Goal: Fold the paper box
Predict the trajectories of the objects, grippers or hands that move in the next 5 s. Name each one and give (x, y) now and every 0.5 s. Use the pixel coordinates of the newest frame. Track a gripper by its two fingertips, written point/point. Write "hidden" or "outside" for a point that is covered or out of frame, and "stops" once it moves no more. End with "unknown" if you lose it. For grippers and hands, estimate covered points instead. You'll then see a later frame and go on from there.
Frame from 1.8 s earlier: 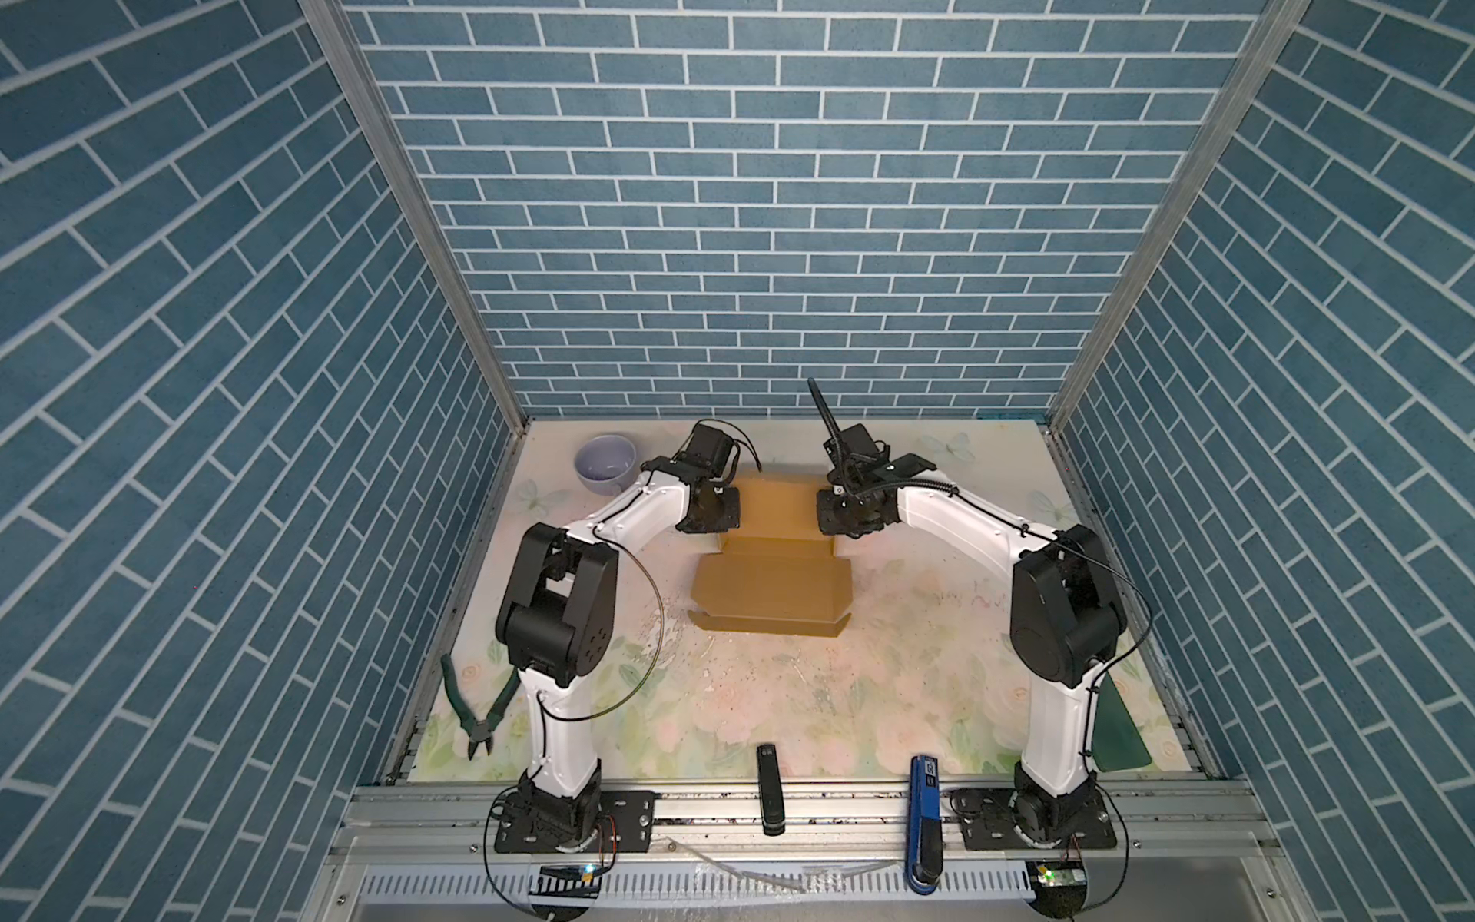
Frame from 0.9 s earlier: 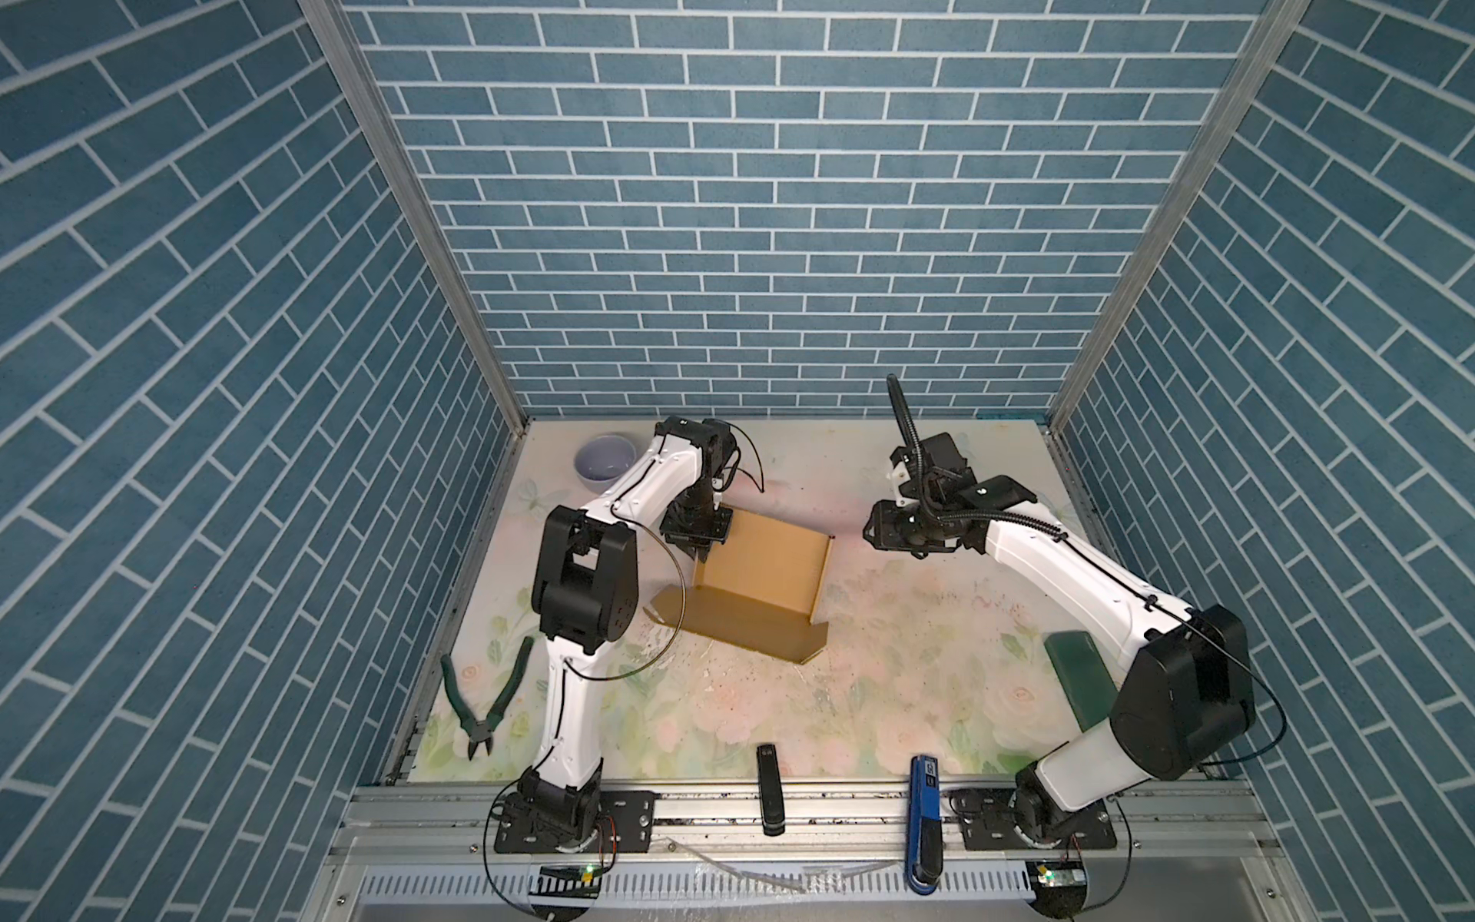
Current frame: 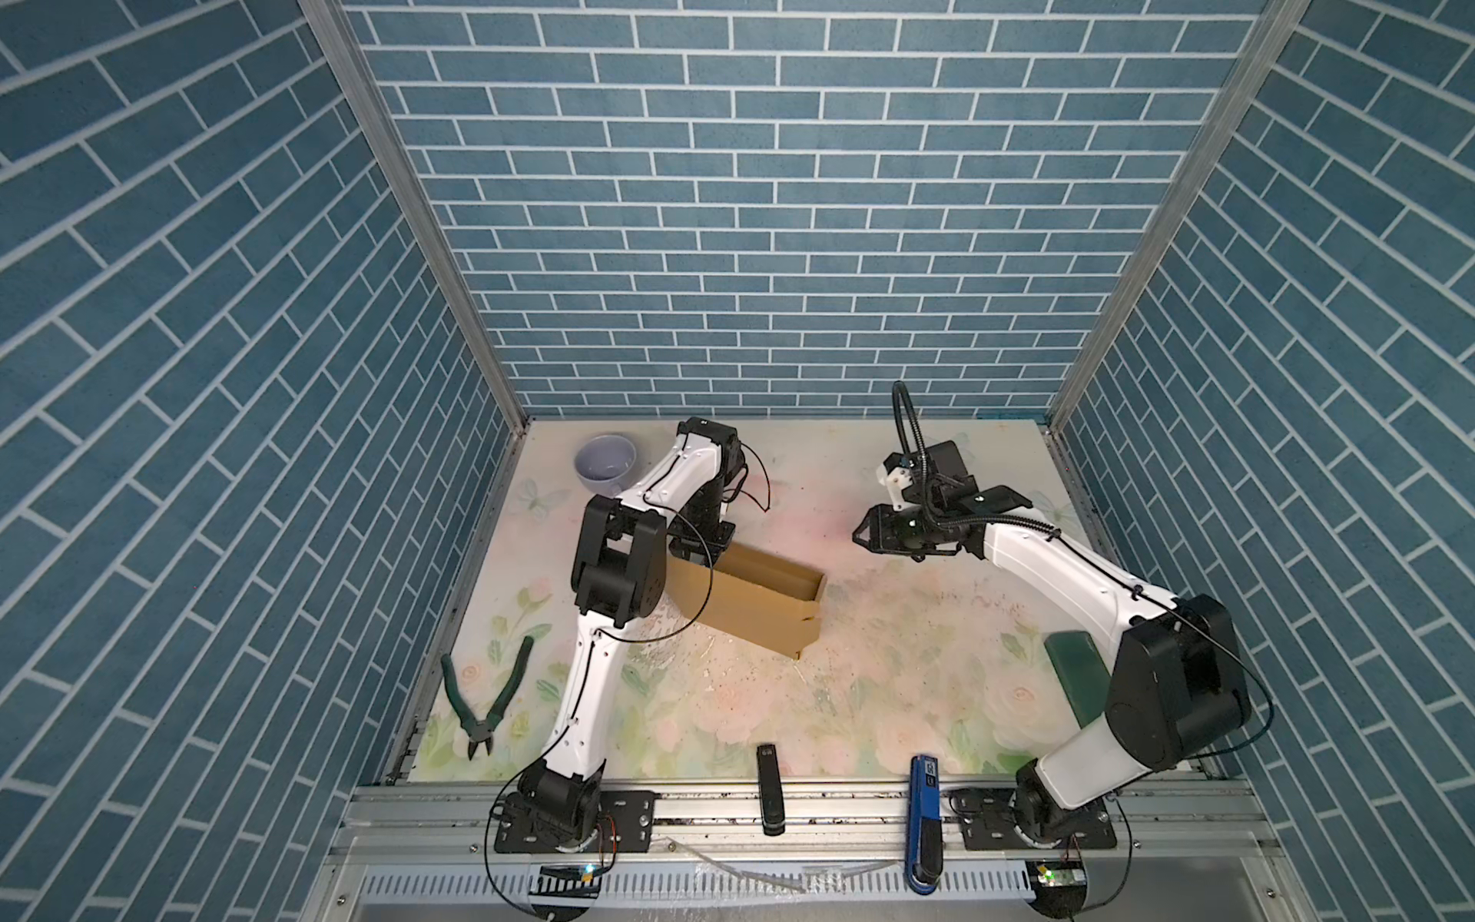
brown cardboard box: (747, 597) (747, 597) (747, 597) (747, 597) (753, 599) (759, 593) (764, 583) (767, 575) stops
robot's left gripper: (686, 572)/(706, 577) (689, 477)/(718, 481) (636, 504)/(663, 504) (650, 613)/(674, 612) (670, 620)/(692, 616) (686, 600)/(706, 598) (715, 541)/(734, 539) (742, 526)/(762, 525) (705, 509)/(731, 505) (636, 537)/(683, 528) (654, 598)/(700, 600)
robot's right gripper: (855, 537)/(874, 539) (854, 543)/(872, 544) (857, 545)/(869, 545) (843, 547)/(854, 546) (818, 568)/(827, 566) (800, 581)/(807, 578) (788, 589)/(795, 585) (764, 592)/(771, 588) (732, 582)/(739, 578) (722, 554)/(731, 551) (727, 535)/(736, 534)

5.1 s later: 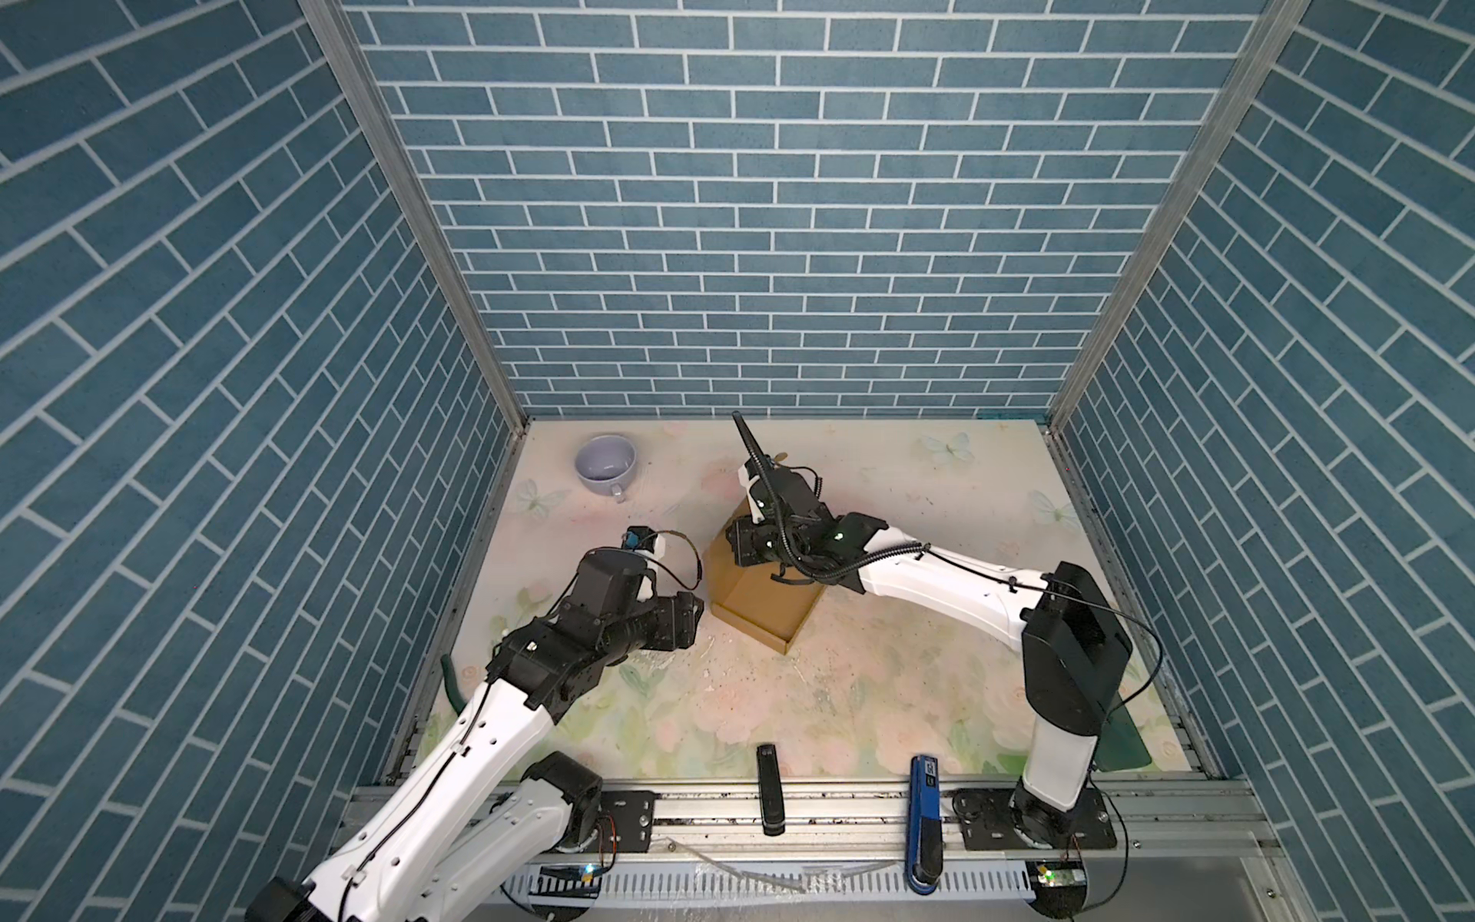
brown cardboard box: (767, 567) (767, 567) (770, 562) (789, 558) (810, 558) (821, 557) stops
robot's left gripper: (656, 603)/(702, 605) (685, 588)/(719, 589) (704, 576)/(718, 576) (717, 562)/(724, 563) (737, 550)/(742, 551) (755, 523)/(759, 525) (759, 521)/(762, 523) (758, 521)/(761, 523) (758, 527)/(761, 528) (758, 521)/(761, 522) (753, 509)/(760, 513)
robot's right gripper: (727, 533)/(735, 532) (728, 535)/(736, 534) (729, 534)/(737, 533) (785, 535)/(796, 535) (871, 502)/(893, 500) (874, 522)/(895, 518) (888, 506)/(908, 501) (888, 498)/(905, 493) (878, 491)/(893, 487) (878, 488)/(886, 485) (872, 491)/(876, 489)

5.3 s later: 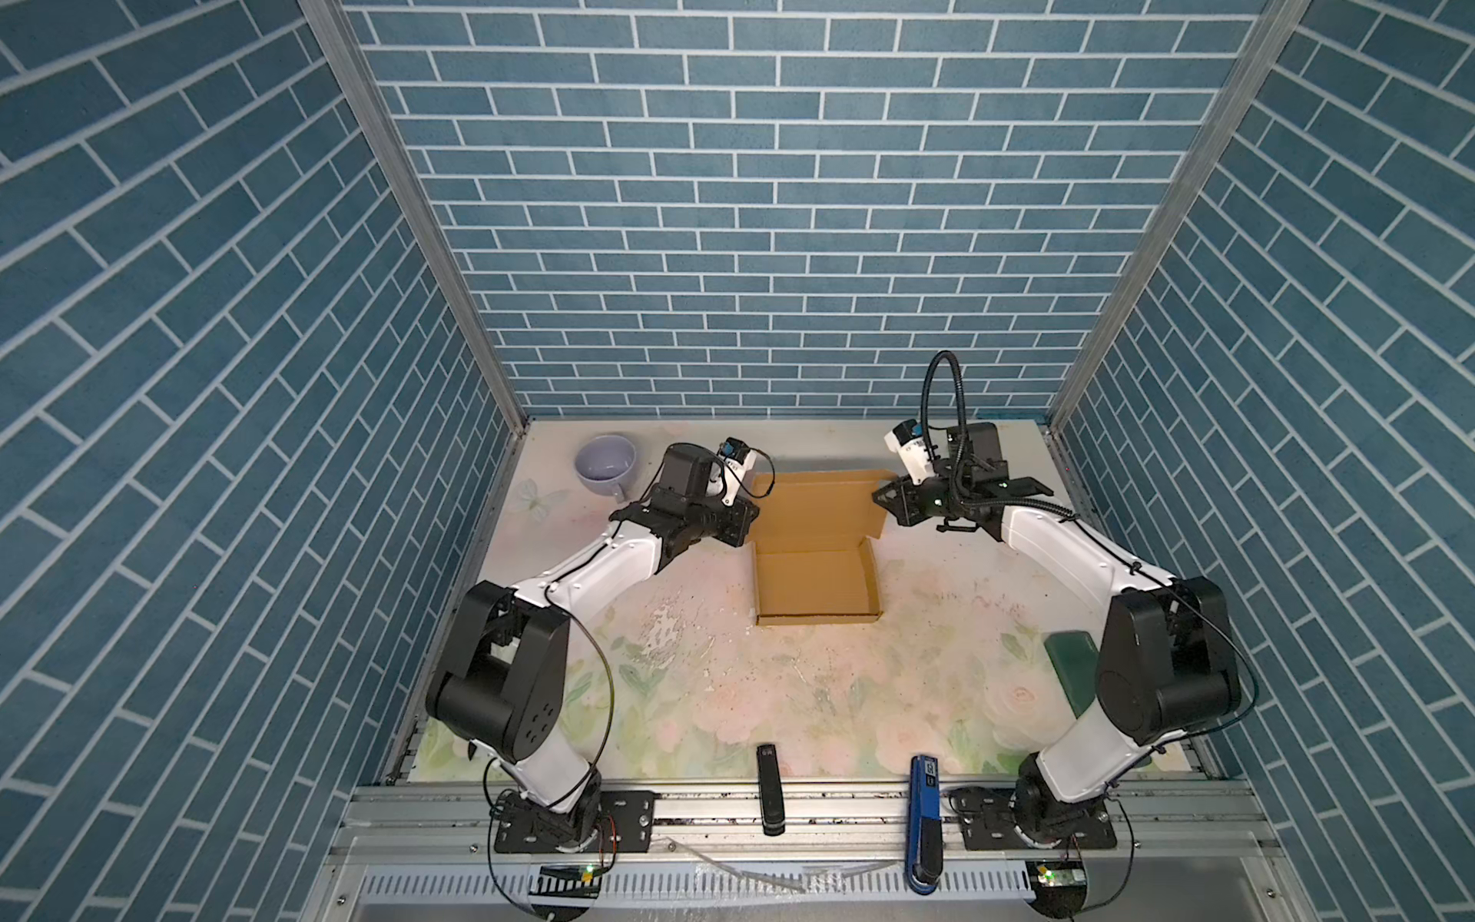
brown cardboard box: (818, 551) (804, 555) (798, 559) (799, 561) (798, 562) (799, 558) (800, 556) (799, 557) stops
robot's right gripper: (872, 497)/(876, 496) (865, 507)/(867, 506) (860, 516)/(862, 515) (865, 522)/(866, 522) (864, 521)/(865, 521) (861, 515)/(862, 515) (858, 515)/(864, 514) (858, 519)/(864, 518) (859, 523)/(861, 523) stops

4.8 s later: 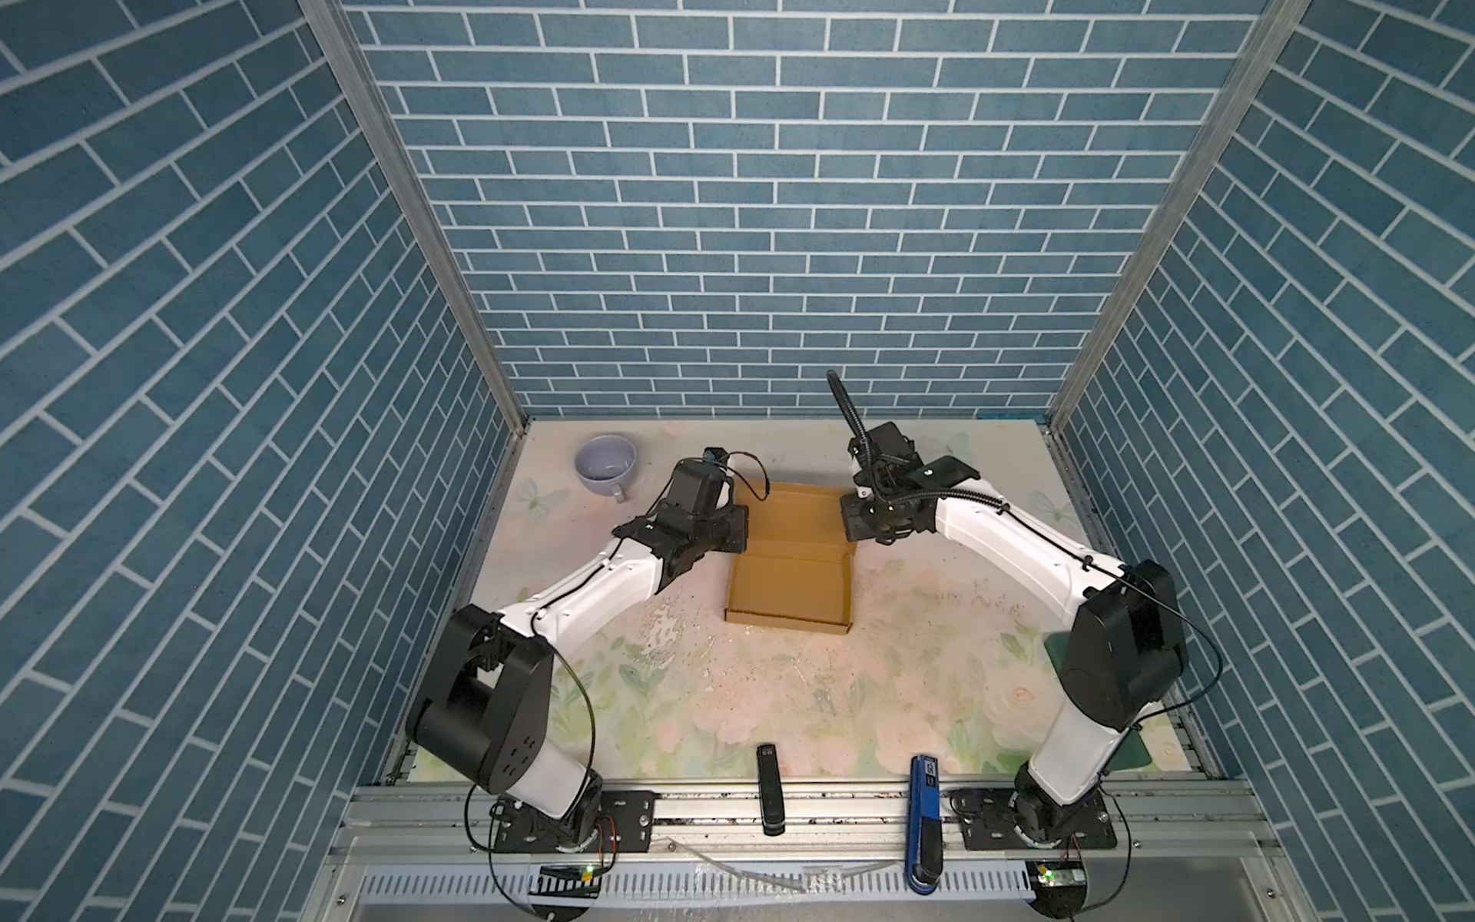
brown cardboard box: (793, 560) (788, 570) (782, 581) (778, 592) (771, 600) (766, 603) stops
robot's left gripper: (740, 519)/(741, 519) (740, 540)/(741, 540) (738, 555)/(739, 555) (731, 570)/(732, 570) (726, 589)/(728, 589) (716, 596)/(722, 598) (679, 581)/(698, 585) (687, 575)/(703, 579) (696, 570)/(708, 574) stops
robot's right gripper: (853, 523)/(854, 523) (847, 535)/(848, 535) (840, 540)/(841, 539) (834, 551)/(835, 550) (831, 562)/(831, 561) stops

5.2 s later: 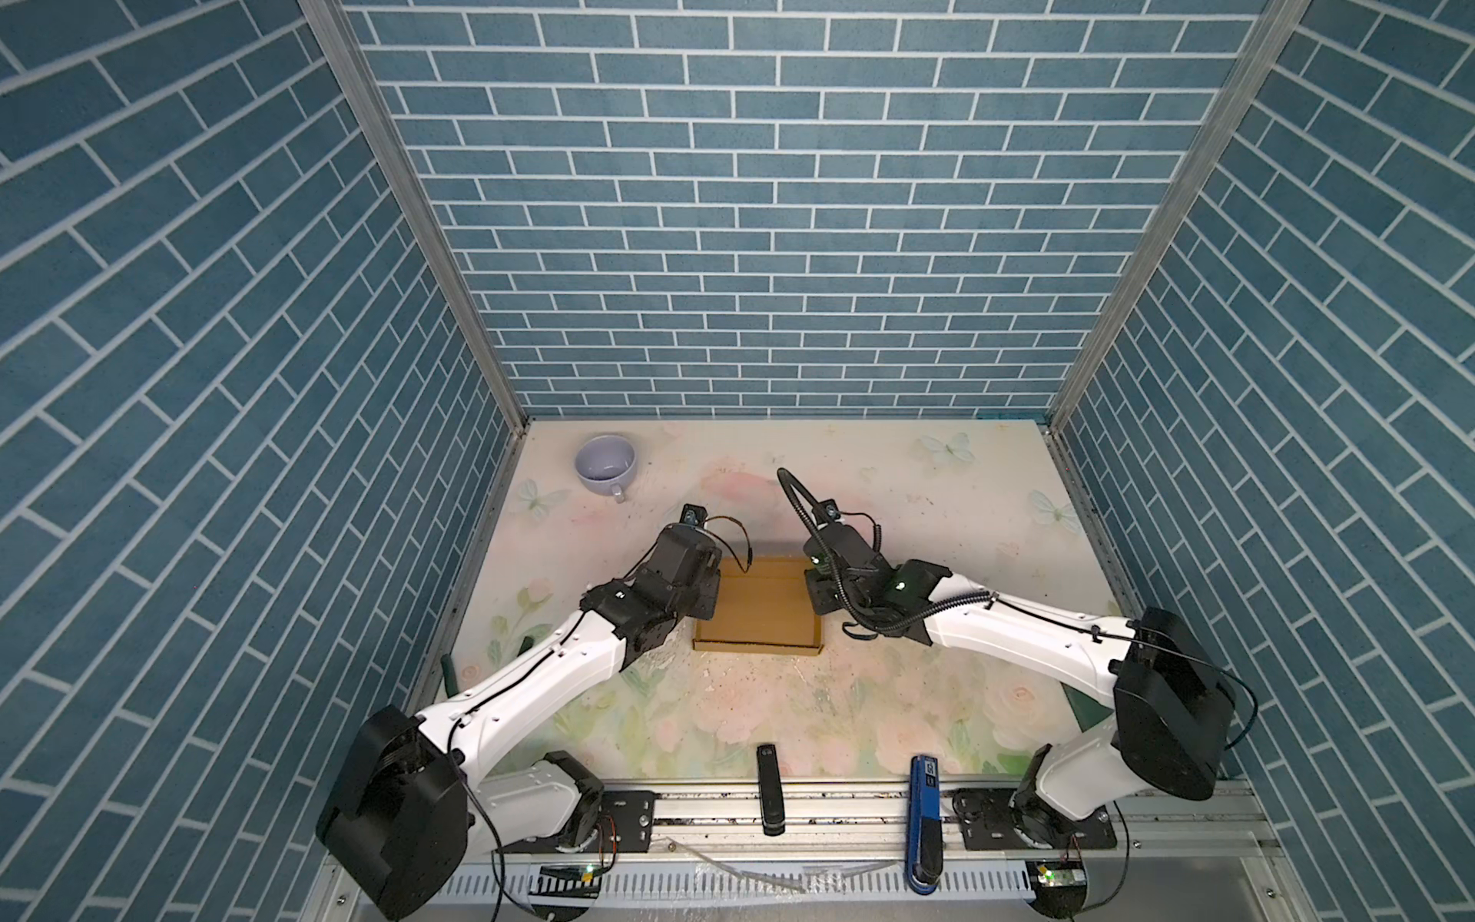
robot's left gripper: (697, 574)/(699, 574) (694, 582)/(695, 582) (693, 586)/(695, 586) (694, 591)/(695, 591) (689, 601)/(690, 601) (685, 608)/(686, 608) (685, 610)/(686, 610) (684, 614)/(686, 614) (677, 621)/(687, 622) (659, 631)/(683, 631) (637, 642)/(666, 638)
robot's right gripper: (822, 570)/(822, 569) (816, 570)/(817, 570) (812, 580)/(815, 579) (810, 587)/(814, 585) (812, 600)/(821, 598) (805, 630)/(820, 624) (817, 635)/(830, 628) (789, 574)/(799, 570) (761, 609)/(767, 607) (752, 612)/(757, 610) (749, 618)/(753, 616)

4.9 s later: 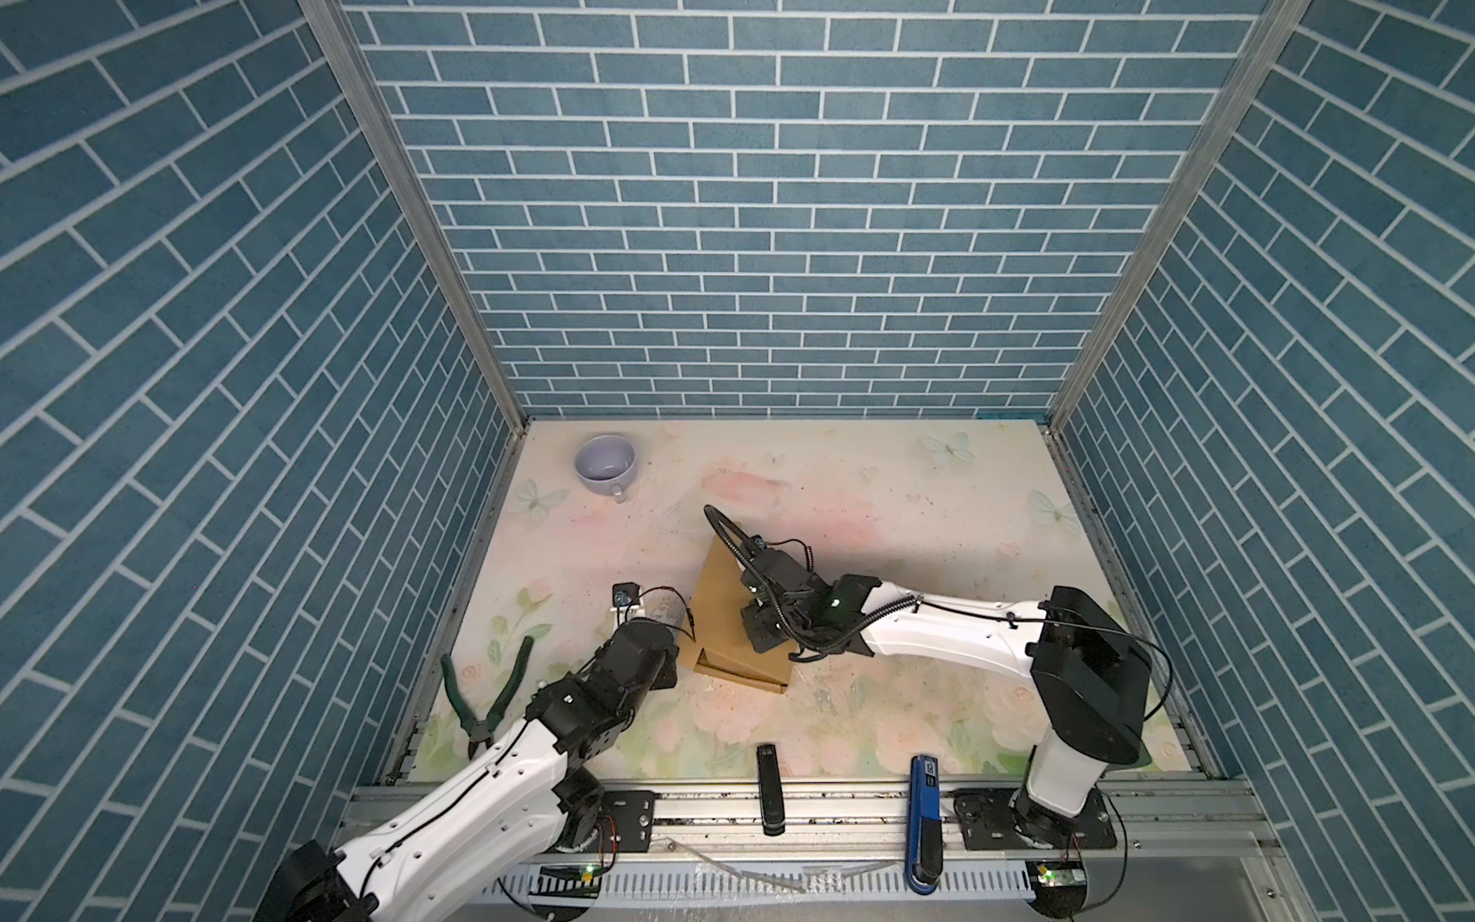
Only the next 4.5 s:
robot's left gripper: (640, 641)/(668, 638) (632, 631)/(665, 627) (668, 626)/(700, 627) (678, 605)/(700, 605) (680, 606)/(694, 606) (677, 608)/(690, 608) (677, 624)/(689, 624) (696, 651)/(708, 651) (730, 660)/(745, 661) (697, 656)/(715, 658)
robot's right gripper: (750, 616)/(753, 614) (749, 625)/(752, 624) (751, 624)/(754, 623) (791, 601)/(799, 599) (816, 621)/(827, 619) (826, 620)/(838, 619) (829, 621)/(839, 621) (799, 575)/(808, 574) (852, 553)/(865, 552) (845, 592)/(870, 595)

